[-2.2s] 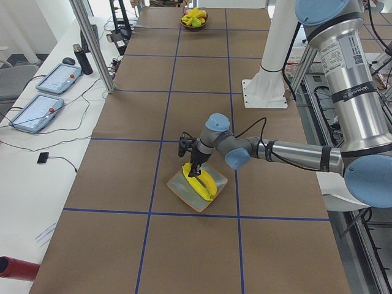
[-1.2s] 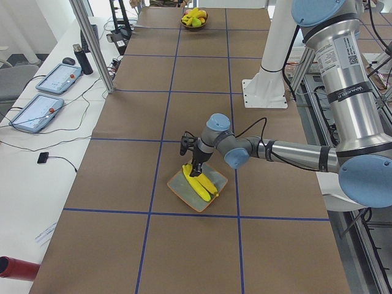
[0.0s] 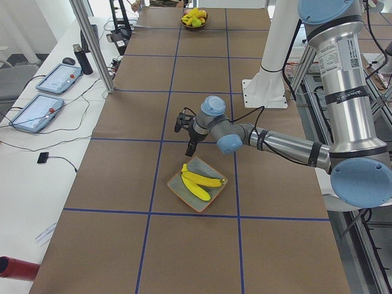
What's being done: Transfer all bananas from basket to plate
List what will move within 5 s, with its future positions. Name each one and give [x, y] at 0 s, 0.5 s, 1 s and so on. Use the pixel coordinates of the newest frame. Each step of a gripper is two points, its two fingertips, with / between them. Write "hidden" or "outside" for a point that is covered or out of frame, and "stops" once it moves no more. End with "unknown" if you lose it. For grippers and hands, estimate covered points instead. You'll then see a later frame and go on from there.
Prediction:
yellow banana: [196, 15] [196, 15] [196, 15] [196, 15] [196, 15] [194, 16] [191, 14] [187, 10] [183, 7] [174, 8] [170, 14]
robot's left gripper: [187, 156]/[192, 140] [186, 151]/[191, 135] [186, 150]/[191, 134] [186, 150]/[191, 134] [185, 149]/[191, 134] [185, 149]/[191, 134] [185, 149]/[191, 134] [185, 150]/[191, 134] [185, 149]/[190, 133] [178, 137]/[184, 122] [171, 106]/[176, 90]
robot's right gripper: [184, 9]/[180, 3] [195, 12]/[190, 6] [200, 14]/[196, 8] [201, 15]/[197, 11] [201, 18]/[198, 14] [199, 19]/[197, 16] [198, 18]/[196, 15] [195, 12]/[193, 9] [187, 8]/[185, 5] [179, 10]/[178, 7] [175, 16]/[174, 14]

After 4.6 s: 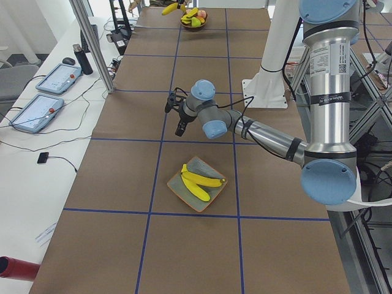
yellow banana: [173, 8] [170, 15] [169, 23] [171, 32] [176, 41] [183, 45] hidden hidden hidden hidden [191, 57]
robot's left gripper: [177, 134]/[183, 118] [172, 101]/[176, 85] [182, 73]/[184, 57] [189, 59]/[189, 41] [188, 54]/[186, 37] [188, 51]/[184, 34] [187, 53]/[184, 36] [187, 51]/[185, 37] [187, 48]/[186, 41] [187, 50]/[185, 43] [186, 57]/[184, 49]
robot's right gripper: [179, 10]/[177, 8] [175, 17]/[173, 15] [175, 24]/[173, 23] [178, 35]/[176, 35] [187, 44]/[184, 44] [195, 50]/[192, 50] [200, 49]/[197, 49] [200, 48]/[197, 49] [201, 47]/[197, 48] [204, 44]/[197, 45] [183, 37]/[179, 36]

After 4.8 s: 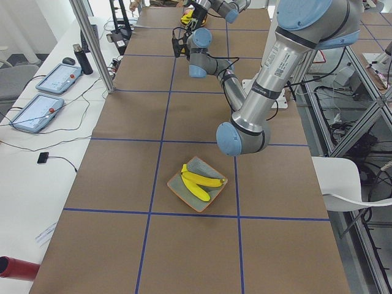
yellow banana: [191, 52] [192, 69] [193, 86] [195, 114] [194, 135] [195, 152] [197, 168] [197, 165] [200, 161] [204, 160] [204, 162]
robot's left gripper: [186, 54]/[185, 47] [187, 65]/[185, 58] [187, 89]/[185, 81] [184, 114]/[183, 107] [181, 134]/[180, 127] [182, 156]/[182, 149] [184, 169]/[184, 163] [183, 164]/[183, 158] [187, 165]/[186, 160] [196, 157]/[193, 153] [195, 162]/[193, 158]
robot's right gripper: [191, 40]/[186, 40] [173, 31]/[171, 28] [172, 22]/[169, 16] [175, 16]/[171, 9] stops

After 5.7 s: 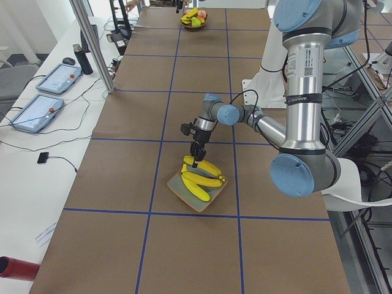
yellow banana: [204, 165] [202, 174] stops
yellow banana: [192, 13] [192, 13] [192, 13] [192, 13] [192, 13] [191, 13] [191, 13] [190, 13] [188, 12] [187, 9] [185, 7]
robot's left gripper: [194, 168]/[191, 165] [192, 168]/[190, 163] [187, 153]/[186, 146] [189, 128]/[189, 119] [191, 116]/[191, 106] [192, 113]/[193, 102] stops
robot's right gripper: [177, 15]/[173, 8] [177, 15]/[173, 8] [178, 14]/[174, 8] [182, 12]/[177, 5] [187, 10]/[181, 3] [190, 14]/[184, 8] [196, 15]/[189, 10] [196, 17]/[190, 12] [194, 18]/[189, 14] [192, 17]/[188, 14] [188, 13]/[185, 10]

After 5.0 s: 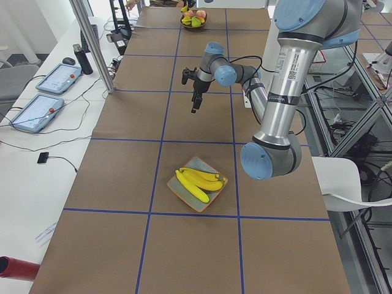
yellow banana: [185, 7] hidden hidden hidden [177, 17] [179, 26] [182, 32] [187, 36] [192, 40] [194, 40] [195, 40]
robot's left gripper: [193, 113]/[193, 103] [193, 112]/[193, 102] [192, 109]/[193, 98] [191, 93]/[191, 81] [191, 74]/[194, 60] [200, 59]/[205, 43] [207, 52]/[213, 37] [205, 48]/[210, 32] [201, 48]/[206, 33] [200, 50]/[205, 35] [199, 51]/[204, 36]
robot's right gripper: [188, 13]/[185, 10] [179, 5]/[176, 2] [175, 2]/outside [173, 7]/[172, 5] [169, 16]/[170, 16] [169, 24]/[173, 24] [171, 31]/[175, 31] [175, 37]/[180, 36] [183, 39]/[187, 38] [188, 40]/[192, 38] [188, 39]/[193, 38]

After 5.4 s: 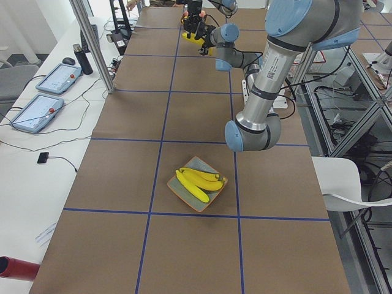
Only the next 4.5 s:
yellow banana: [197, 40] [197, 41] [198, 43] [197, 53] [196, 63] [196, 81] [197, 105] [197, 129] [200, 147] [202, 165]
robot's left gripper: [199, 50]/[204, 36] [200, 47]/[202, 40] [200, 47]/[202, 40] [199, 51]/[201, 44] [197, 65]/[199, 59] [193, 83]/[195, 77] [193, 111]/[196, 104] [191, 130]/[196, 125] [181, 150]/[188, 147] [194, 163]/[202, 160]
robot's right gripper: [189, 39]/[193, 38] [190, 37]/[194, 36] [187, 34]/[193, 32] [182, 29]/[187, 24] [174, 22]/[176, 15] [173, 13]/[172, 6] [177, 9]/[174, 2] [180, 5]/outside stops

